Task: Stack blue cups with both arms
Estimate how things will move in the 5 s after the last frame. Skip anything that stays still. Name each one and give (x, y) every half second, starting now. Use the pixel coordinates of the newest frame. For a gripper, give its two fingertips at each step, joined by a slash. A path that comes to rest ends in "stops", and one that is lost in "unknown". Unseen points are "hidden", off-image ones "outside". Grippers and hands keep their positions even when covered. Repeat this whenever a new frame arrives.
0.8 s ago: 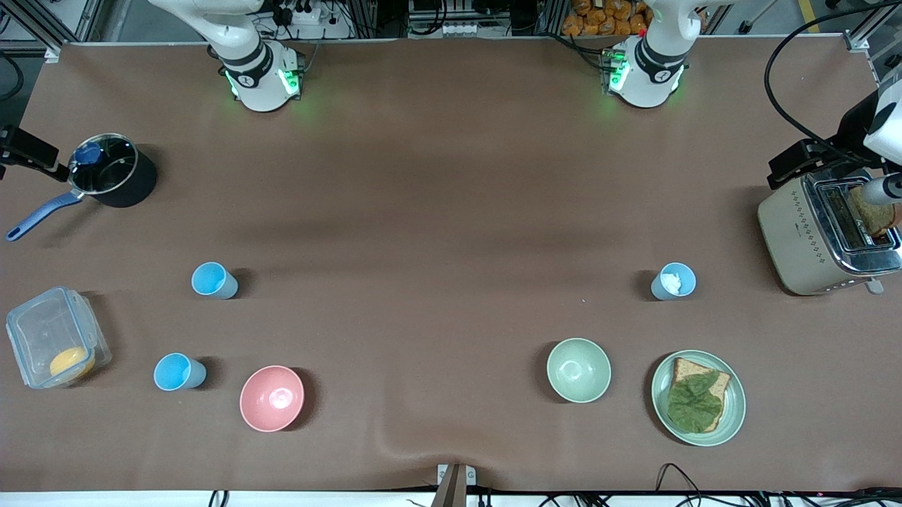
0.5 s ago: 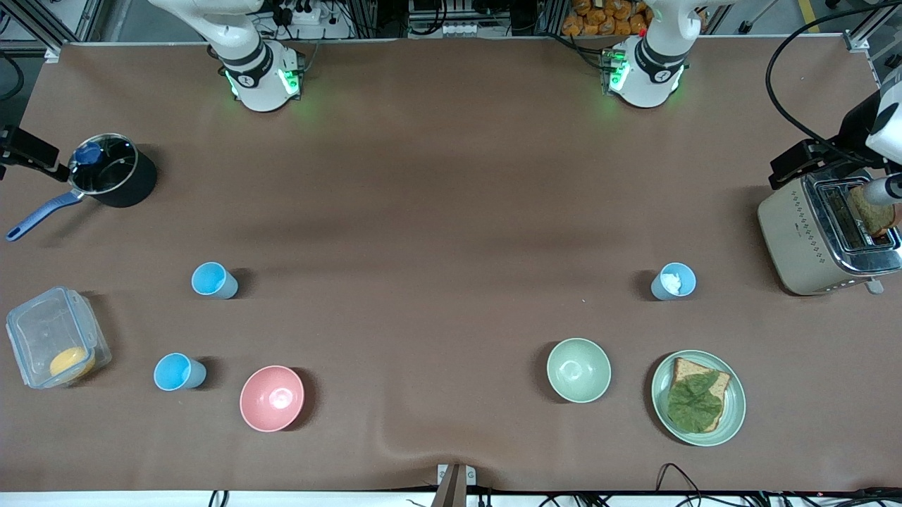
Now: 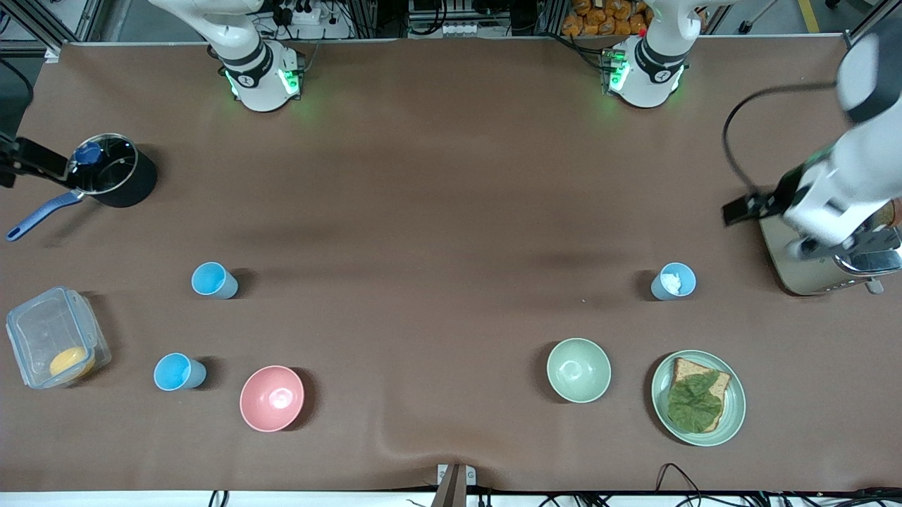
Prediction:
blue cup with white contents: (674, 282) (674, 282) (674, 282) (664, 280) (617, 269) (508, 238) (451, 223) stops
empty blue cup: (214, 280) (214, 280) (214, 280) (214, 280) (214, 280) (214, 280) (215, 280) (220, 275) (273, 256) (362, 226) (416, 213)
robot's left gripper: (727, 223)/(779, 215) (692, 264)/(735, 258) (684, 276)/(722, 269) (681, 279)/(695, 276) (642, 274)/(644, 274) (512, 229)/(513, 228) (457, 217)/(458, 216) (455, 224)/(459, 222) (452, 251)/(482, 238) (558, 258)/(601, 238) (656, 259)/(706, 245)
robot's right gripper: (19, 183)/(76, 185) (68, 211)/(118, 213) (107, 247)/(149, 251) (150, 272)/(188, 275) (169, 273)/(205, 275) (181, 281)/(216, 284) (201, 279)/(211, 280) (205, 277)/(207, 277) (234, 269)/(236, 269) (339, 239)/(342, 239) (438, 191)/(440, 191)

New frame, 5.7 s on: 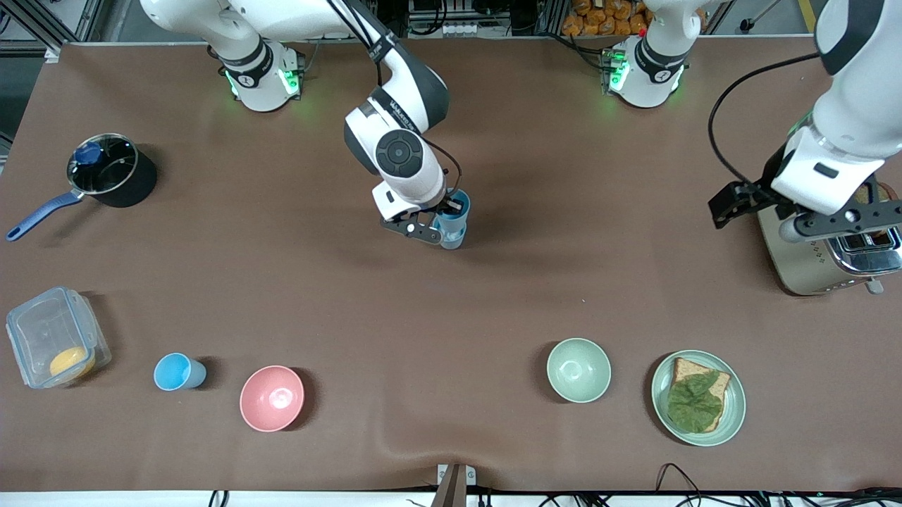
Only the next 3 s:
robot's left gripper: (720, 223)/(777, 214) (741, 207)/(797, 198) (745, 198)/(801, 188) (744, 198)/(801, 188) (747, 195)/(804, 186) (751, 182)/(810, 173) (749, 176)/(807, 168)
robot's right gripper: (438, 209)/(440, 210) (437, 213)/(439, 214) (433, 214)/(440, 217) (416, 213)/(449, 224) (326, 225)/(371, 234) (159, 233)/(210, 230) (63, 184)/(121, 183)

